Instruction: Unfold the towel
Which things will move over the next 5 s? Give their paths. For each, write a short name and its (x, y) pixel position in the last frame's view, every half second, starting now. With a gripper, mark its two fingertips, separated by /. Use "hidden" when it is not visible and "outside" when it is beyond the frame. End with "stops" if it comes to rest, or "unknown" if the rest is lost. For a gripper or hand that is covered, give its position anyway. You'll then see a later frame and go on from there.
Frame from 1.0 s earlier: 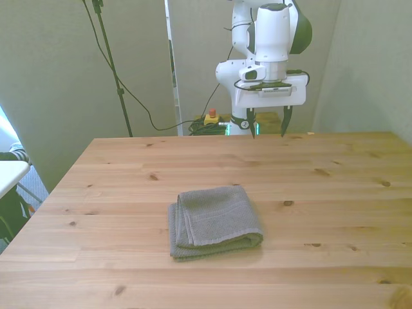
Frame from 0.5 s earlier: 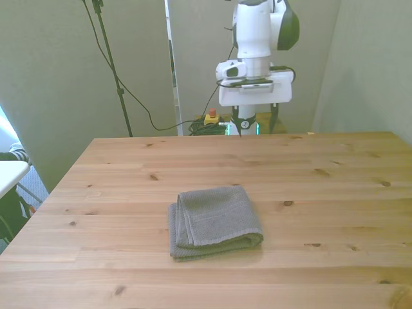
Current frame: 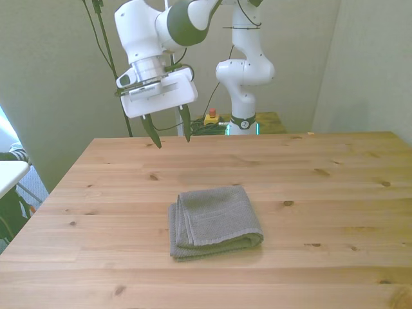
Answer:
grey towel: (214, 223) (214, 223) (214, 223) (214, 223) (214, 223) (214, 223) (214, 223) (215, 221) (218, 218) (234, 216) (250, 216)
gripper: (161, 144)/(187, 139) (164, 160)/(189, 152) (160, 182)/(185, 172) (163, 201)/(189, 192) (180, 207)/(206, 196) (180, 207)/(204, 197) (184, 205)/(198, 199) (190, 199)/(194, 197) (227, 167)/(227, 167) (278, 163)/(278, 163) (301, 173)/(301, 173)

